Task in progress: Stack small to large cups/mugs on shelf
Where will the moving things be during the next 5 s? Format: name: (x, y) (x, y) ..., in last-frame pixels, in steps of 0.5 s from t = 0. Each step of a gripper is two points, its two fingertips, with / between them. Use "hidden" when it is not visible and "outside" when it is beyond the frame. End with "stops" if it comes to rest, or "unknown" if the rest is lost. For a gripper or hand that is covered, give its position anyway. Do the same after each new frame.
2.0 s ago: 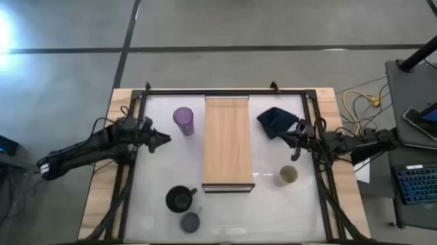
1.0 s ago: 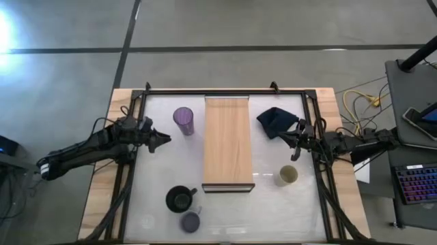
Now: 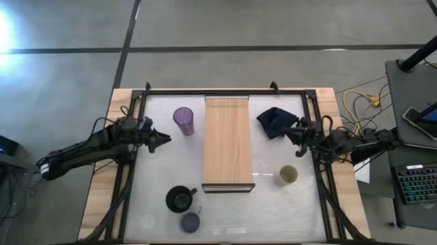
purple translucent tumbler: (184, 120) (184, 120) (184, 120) (184, 120) (184, 120) (184, 120) (184, 120) (185, 117) (185, 112) (193, 98) (213, 105)
robot's left gripper: (171, 138)/(172, 140) (173, 134)/(174, 135) (171, 114)/(170, 115) (171, 107)/(172, 108) (178, 94)/(182, 99) (180, 97)/(181, 105) (183, 103)/(184, 110) (184, 107)/(185, 113) (182, 108)/(182, 108) (186, 88)/(186, 88) (205, 95)/(205, 95)
robot's right gripper: (282, 128)/(282, 128) (305, 111)/(305, 111) (287, 119)/(287, 119) (293, 114)/(293, 114) (288, 114)/(286, 113) (289, 111)/(287, 110) (286, 113)/(284, 112) (285, 113)/(283, 112) (286, 112)/(284, 111) (286, 111)/(285, 110) (284, 108)/(287, 109)

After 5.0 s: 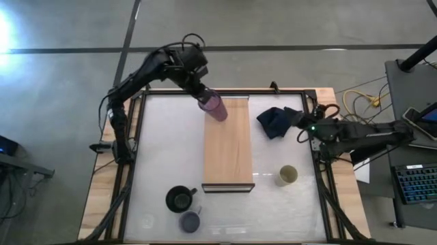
purple translucent tumbler: (213, 105) (225, 97) (223, 99) (221, 101) (221, 103) (221, 103) (224, 103) (225, 103) (228, 106) stops
robot's left gripper: (205, 95)/(205, 95) (214, 89)/(214, 89) (211, 90)/(211, 90) (211, 92)/(211, 92) (211, 93)/(211, 93) (213, 94)/(213, 94) (215, 92)/(216, 94) (217, 92)/(220, 95) (222, 91)/(225, 93) (220, 86)/(222, 88) (202, 94)/(205, 96)
robot's right gripper: (284, 108)/(287, 109) (284, 107)/(288, 107) (268, 113)/(270, 113) (247, 108)/(247, 108) (236, 109)/(236, 109) (236, 113)/(236, 113) (236, 113)/(236, 113) (236, 113)/(236, 113) (237, 114)/(237, 114) (237, 114)/(237, 114) (235, 123)/(235, 123)

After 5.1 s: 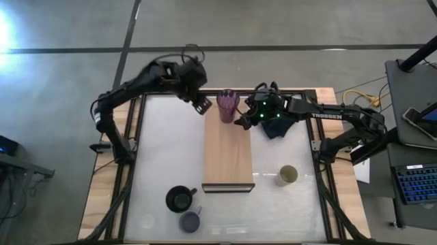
beige cup: (287, 176) (287, 176) (287, 176) (287, 176) (287, 176) (287, 176) (287, 176) (287, 176) hidden (275, 164) (256, 134)
robot's left gripper: (203, 99)/(206, 102) (213, 107)/(215, 109) (215, 105)/(218, 107) (199, 112)/(201, 115) (192, 135)/(194, 137) (191, 145)/(192, 148) (187, 150)/(188, 153) (186, 150)/(186, 154) (186, 150)/(186, 154) (186, 150)/(186, 154) (186, 145)/(187, 149)
robot's right gripper: (234, 122)/(234, 122) (233, 118)/(233, 118) (234, 116)/(234, 116) (235, 118)/(235, 118) (247, 125)/(247, 124) (270, 148)/(271, 146) (292, 160)/(295, 159) (293, 170)/(296, 169) (291, 171)/(294, 170) (284, 157)/(284, 157) (264, 128)/(264, 128)

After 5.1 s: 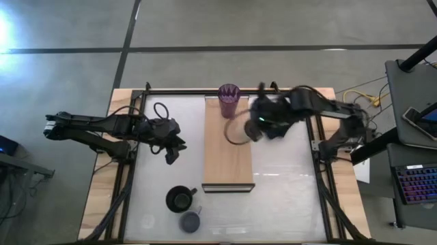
beige cup: (253, 128) (236, 122) (231, 121) stops
robot's left gripper: (186, 143)/(187, 147) (187, 140)/(188, 143) (201, 130)/(202, 133) (216, 128)/(218, 131) (218, 127)/(219, 130) (216, 121)/(218, 124) (217, 121)/(219, 124) (211, 124)/(212, 127) (184, 141)/(185, 144) (174, 160)/(174, 164) (176, 188)/(176, 192)
robot's right gripper: (258, 123)/(258, 123) (237, 117)/(237, 117) (237, 114)/(237, 114) (233, 113)/(233, 113) (233, 113)/(235, 111) (240, 106)/(242, 104) (242, 104)/(243, 103) (243, 107)/(245, 106) (240, 137)/(242, 135) (241, 167)/(243, 166) (244, 182)/(246, 181)

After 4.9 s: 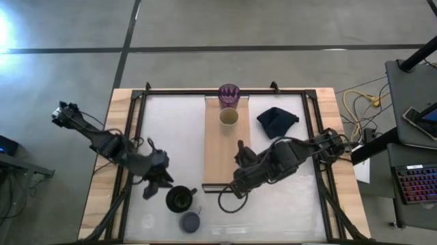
blue-grey mug: (190, 221) (190, 221) (190, 221) (190, 221) (190, 221) (190, 221) (192, 217) (202, 198) (211, 179) (216, 164) (218, 157)
robot's left gripper: (174, 184)/(173, 188) (181, 207)/(181, 212) (187, 215)/(187, 220) (192, 212)/(191, 217) (194, 213)/(193, 218) (193, 213)/(193, 217) (194, 214)/(194, 214) (192, 211)/(192, 211) (204, 179)/(204, 179) (216, 147)/(216, 147) (222, 143)/(222, 143)
robot's right gripper: (242, 179)/(244, 178) (259, 208)/(261, 206) (272, 219)/(274, 217) (272, 220)/(274, 218) (272, 220)/(274, 218) (272, 220)/(274, 218) (272, 220)/(274, 218) (273, 219)/(274, 218) (271, 218)/(273, 216) (260, 197)/(262, 196) (253, 158)/(253, 158)

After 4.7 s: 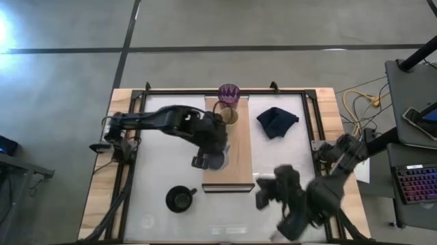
blue-grey mug: (217, 159) (218, 156) (219, 153) (221, 150) (221, 150) (223, 150) stops
robot's left gripper: (219, 147)/(219, 147) (223, 140)/(223, 140) (225, 138)/(224, 141) (219, 132)/(218, 136) (201, 146)/(201, 147) (211, 149)/(211, 149) (215, 143)/(215, 143) (219, 140)/(219, 140) (210, 141)/(210, 141) (213, 146)/(213, 146) (216, 145)/(216, 145)
robot's right gripper: (257, 179)/(258, 179) (254, 147)/(254, 147) (257, 143)/(257, 143) (257, 144)/(258, 144) (248, 139)/(248, 139) (242, 137)/(242, 137) (237, 149)/(237, 149) (236, 156)/(236, 156) stops

